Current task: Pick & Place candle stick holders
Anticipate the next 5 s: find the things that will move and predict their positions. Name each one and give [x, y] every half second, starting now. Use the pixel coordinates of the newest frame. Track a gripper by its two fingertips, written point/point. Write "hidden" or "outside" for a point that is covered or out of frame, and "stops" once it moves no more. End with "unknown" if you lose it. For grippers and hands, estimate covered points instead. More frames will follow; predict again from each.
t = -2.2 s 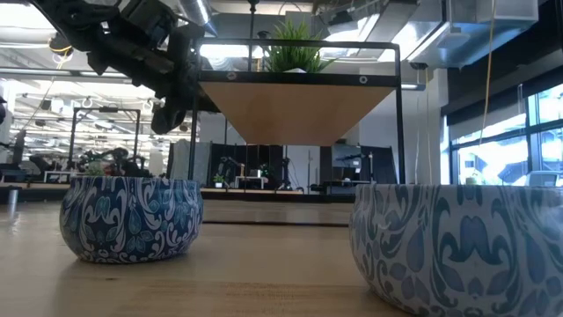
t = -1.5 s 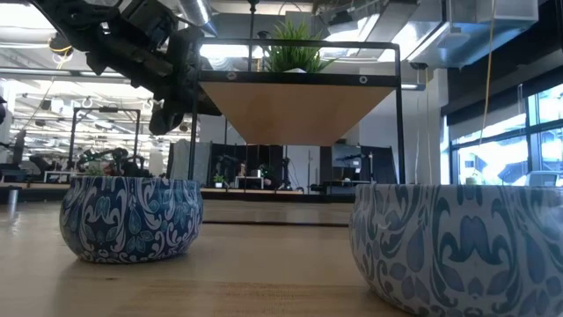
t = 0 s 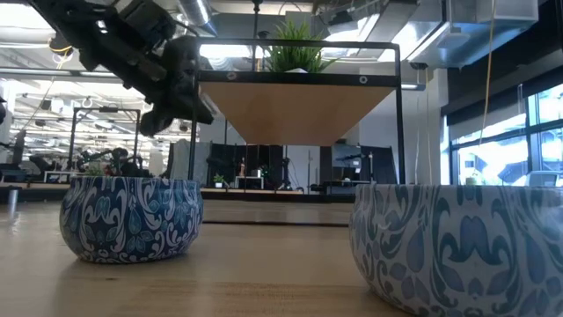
robot's left gripper: [211, 121]/[211, 121] [199, 101]/[199, 100] [199, 102]/[199, 102] [205, 96]/[205, 96] [214, 106]/[214, 106] [219, 110]/[219, 110] [225, 110]/[225, 110] stops

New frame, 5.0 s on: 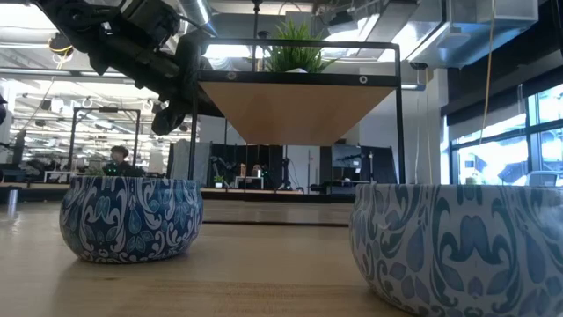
robot's left gripper: [226, 114]/[226, 114] [226, 114]/[226, 114] [233, 120]/[233, 120] [229, 116]/[229, 116] [231, 113]/[231, 113] [232, 110]/[232, 110] [225, 69]/[225, 69] [226, 62]/[226, 62] [220, 65]/[220, 64] [223, 91]/[223, 91] [228, 106]/[228, 106]

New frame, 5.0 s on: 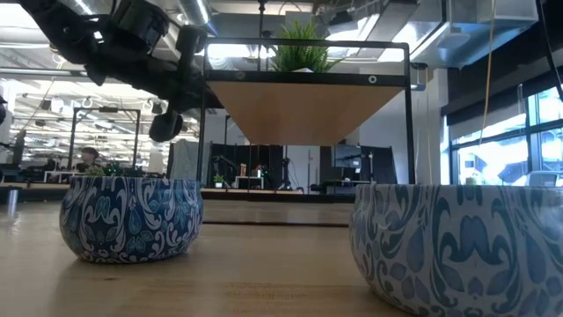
robot's left gripper: [228, 106]/[228, 106] [230, 108]/[230, 108] [233, 110]/[233, 110] [233, 112]/[233, 112] [234, 112]/[235, 112] [234, 112]/[235, 112] [235, 114]/[235, 113] [229, 118]/[229, 117] [230, 54]/[230, 54] outside outside

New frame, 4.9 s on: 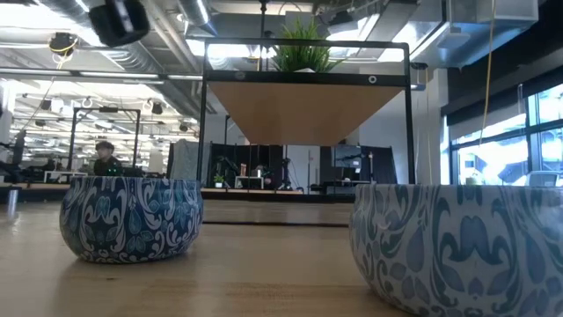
dark blue patterned bowl: [131, 219] [131, 219] [131, 219] [131, 219] [131, 219] [131, 219] [117, 201] [137, 147] hidden hidden hidden
robot's left gripper: outside outside outside outside [95, 110]/[106, 80] [107, 195]/[124, 180] [113, 192]/[116, 189] [112, 185]/[112, 185] outside outside outside

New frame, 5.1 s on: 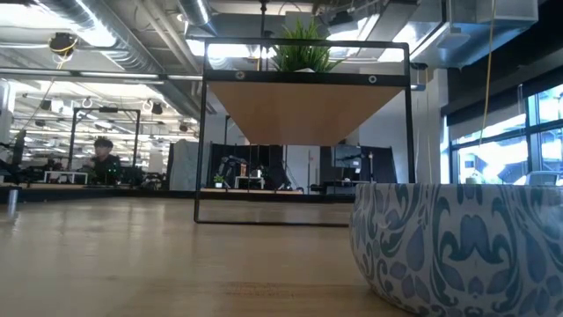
dark blue patterned bowl: hidden hidden hidden hidden hidden hidden hidden hidden [347, 182] [396, 211] hidden

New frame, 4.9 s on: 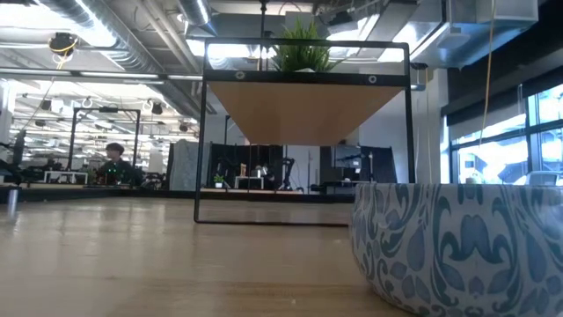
robot's right gripper: outside outside/[506, 18] [418, 109]/[505, 166] [361, 132]/[443, 172] [374, 128]/[459, 170] [375, 119]/[463, 167] [333, 37]/[391, 103] outside outside outside [372, 106]/[374, 107]

